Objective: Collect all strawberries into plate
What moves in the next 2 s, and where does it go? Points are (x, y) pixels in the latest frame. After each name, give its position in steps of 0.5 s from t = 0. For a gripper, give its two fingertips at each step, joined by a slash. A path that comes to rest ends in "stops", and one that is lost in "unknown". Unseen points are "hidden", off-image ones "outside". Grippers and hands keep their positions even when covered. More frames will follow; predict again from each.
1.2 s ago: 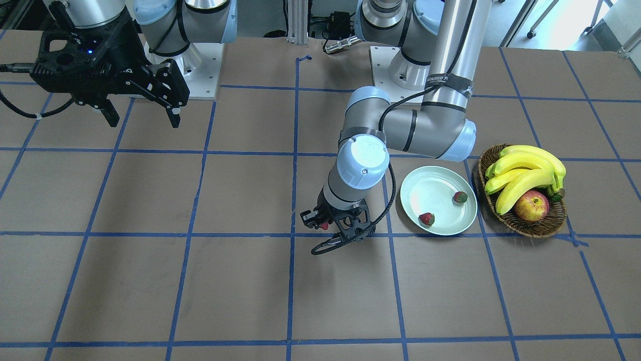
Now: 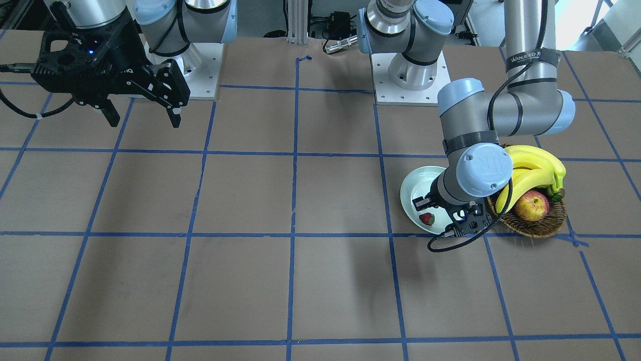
robot's left gripper: (439, 199)/(428, 203) (448, 195)/(435, 200) (466, 194)/(433, 209) (485, 194)/(444, 204) (507, 160)/(458, 165)

